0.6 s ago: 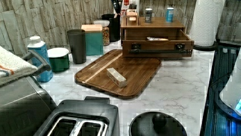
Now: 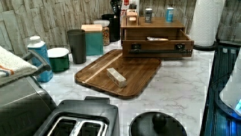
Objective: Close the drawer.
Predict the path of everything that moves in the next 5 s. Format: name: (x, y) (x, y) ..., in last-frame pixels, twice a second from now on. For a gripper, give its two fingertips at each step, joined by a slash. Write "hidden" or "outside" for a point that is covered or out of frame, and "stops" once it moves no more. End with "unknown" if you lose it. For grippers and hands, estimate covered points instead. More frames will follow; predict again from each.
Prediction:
wooden drawer with black handle: (156, 44) (156, 44) (156, 44) (156, 44) (156, 44) (156, 44) (156, 44) (156, 42) (154, 39) (153, 37) (152, 33)
black robot gripper: (117, 17)/(116, 15) (119, 31)/(118, 29) (121, 44)/(120, 43) (128, 53)/(128, 51) (139, 57)/(138, 55) (149, 61)/(149, 59) (158, 60)/(157, 58) (161, 59)/(160, 57) (160, 56)/(159, 54) (157, 52)/(157, 50) (148, 43)/(148, 41)

